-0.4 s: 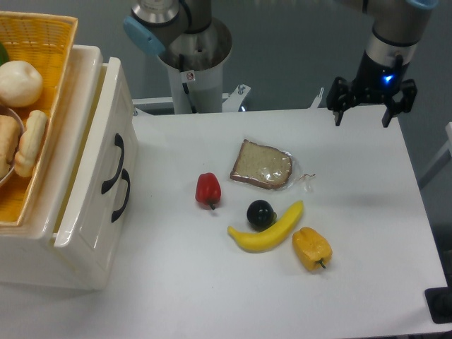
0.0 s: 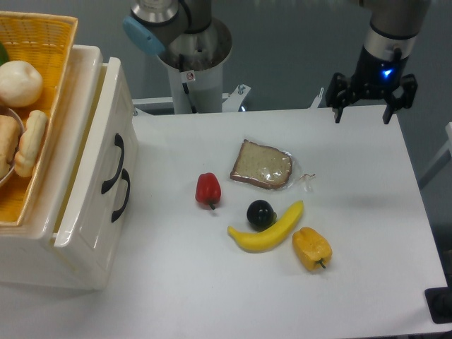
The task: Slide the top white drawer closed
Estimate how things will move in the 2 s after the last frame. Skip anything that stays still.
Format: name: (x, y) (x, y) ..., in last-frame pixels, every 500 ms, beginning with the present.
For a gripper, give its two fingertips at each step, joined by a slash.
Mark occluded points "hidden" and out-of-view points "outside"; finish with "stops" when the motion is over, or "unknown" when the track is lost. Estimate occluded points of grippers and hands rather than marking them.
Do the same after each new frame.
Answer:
gripper: (384, 121)/(339, 120) (367, 125)/(322, 123) (357, 128)/(311, 124) (343, 131)/(297, 131) (337, 134)/(291, 133)

